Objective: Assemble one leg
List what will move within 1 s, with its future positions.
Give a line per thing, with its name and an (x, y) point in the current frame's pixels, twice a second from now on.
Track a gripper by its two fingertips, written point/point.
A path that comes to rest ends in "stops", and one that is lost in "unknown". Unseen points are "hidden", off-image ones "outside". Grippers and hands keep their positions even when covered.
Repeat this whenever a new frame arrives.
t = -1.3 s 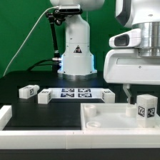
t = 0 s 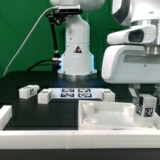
white square tabletop: (115, 118) (117, 120) (110, 117)
white table leg with tags: (145, 112) (148, 112) (135, 111)
gripper: (141, 104)/(153, 104) (141, 104)/(155, 105) (131, 103)/(145, 106)

